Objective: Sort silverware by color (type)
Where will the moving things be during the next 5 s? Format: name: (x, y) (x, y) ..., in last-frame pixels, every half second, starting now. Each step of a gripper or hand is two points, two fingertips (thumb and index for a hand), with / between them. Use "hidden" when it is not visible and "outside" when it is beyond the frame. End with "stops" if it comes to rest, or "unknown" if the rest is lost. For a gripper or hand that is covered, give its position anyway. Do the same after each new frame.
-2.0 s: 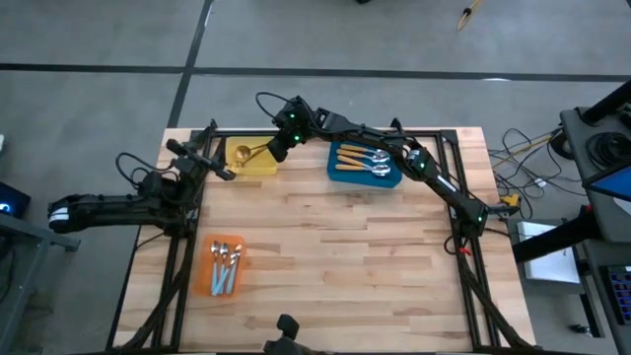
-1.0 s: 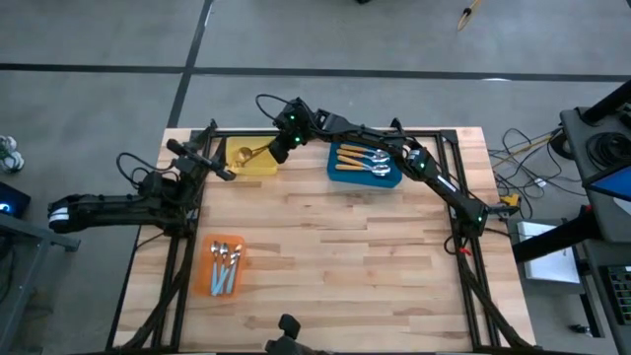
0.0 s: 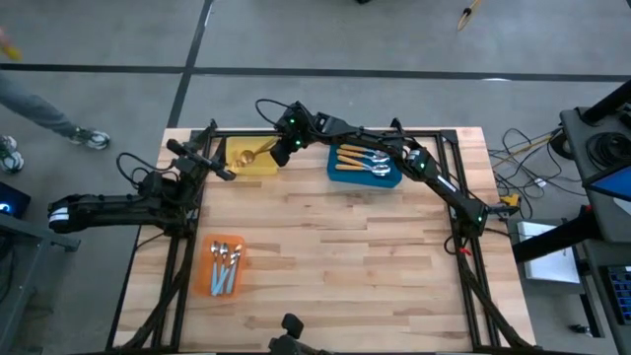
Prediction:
small yellow object: (10, 51) (56, 12) (57, 22) (58, 32) (56, 39) (44, 40) (30, 36) hidden hidden (176, 22) (240, 29)
hand on the right: (3, 47)/(12, 45) (49, 9)/(61, 7) (50, 19)/(63, 16) (51, 29)/(64, 25) (49, 36)/(65, 33) (37, 37)/(55, 34) (32, 23)/(46, 20) (66, 9)/(76, 7) (114, 12)/(126, 10) (171, 18)/(184, 17) (235, 25)/(248, 26)
robot's left gripper: (212, 128)/(226, 135) (212, 128)/(226, 135) (212, 128)/(226, 135) (212, 128)/(226, 135) (212, 128)/(226, 135) (225, 135)/(236, 143) (249, 171)/(255, 184) (243, 188)/(246, 201) (242, 198)/(242, 206) (242, 203)/(242, 204) (242, 203)/(243, 204)
robot's right gripper: (272, 148)/(272, 147) (272, 148)/(272, 147) (272, 148)/(272, 147) (272, 148)/(272, 147) (271, 147)/(274, 144) (268, 136)/(270, 132) (264, 142)/(265, 139) (262, 148)/(263, 146) (260, 153)/(259, 150) (265, 166)/(265, 163) (296, 174)/(295, 172)

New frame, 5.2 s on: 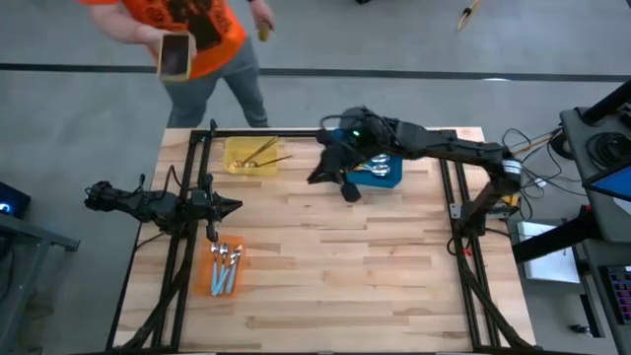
shiny rectangular tin: (175, 56) (203, 82) (231, 78) (195, 60) (197, 61) (131, 43) (212, 15) (224, 40) (235, 66) (255, 33) (262, 25)
small yellow object: (264, 32) (298, 33) (290, 47) (283, 41) (290, 46) (296, 48) (288, 36) (276, 37) (263, 38) hidden hidden
hand on the left: (190, 37)/(193, 53) (216, 64)/(218, 79) (230, 57)/(226, 78) (196, 39)/(211, 53) (195, 35)/(191, 55) (139, 20)/(149, 42) (193, 7)/(202, 24) (211, 26)/(213, 45) (228, 45)/(225, 67) (247, 15)/(248, 29) (261, 6)/(260, 18)
hand on the right: (259, 28)/(272, 29) (294, 29)/(307, 34) (286, 42)/(300, 46) (279, 36)/(293, 38) (287, 41)/(299, 45) (292, 43)/(305, 47) (286, 32)/(299, 36) (272, 32)/(284, 36) (257, 32)/(269, 36) outside outside
robot's right gripper: (308, 181)/(308, 180) (352, 205)/(352, 204) (382, 213)/(382, 213) (387, 206)/(387, 206) (396, 202)/(396, 202) (397, 201)/(397, 201) (394, 203)/(394, 202) (394, 203)/(394, 203) (397, 200)/(397, 200) (396, 209)/(396, 208) (396, 208)/(396, 208)

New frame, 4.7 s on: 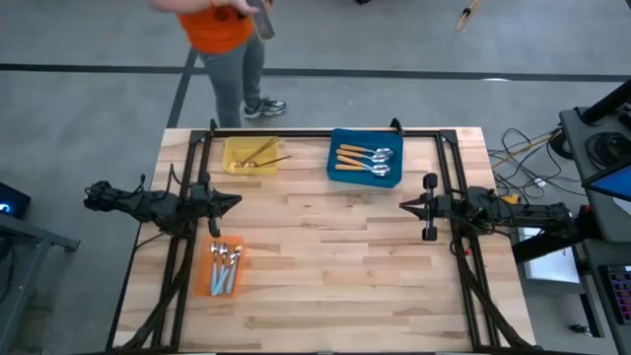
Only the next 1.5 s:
shiny rectangular tin: (261, 17) (263, 30) (317, 50) hidden
hand on the left: (253, 2)/(257, 12) (267, 9)/(261, 22) (324, 29)/(320, 46) outside

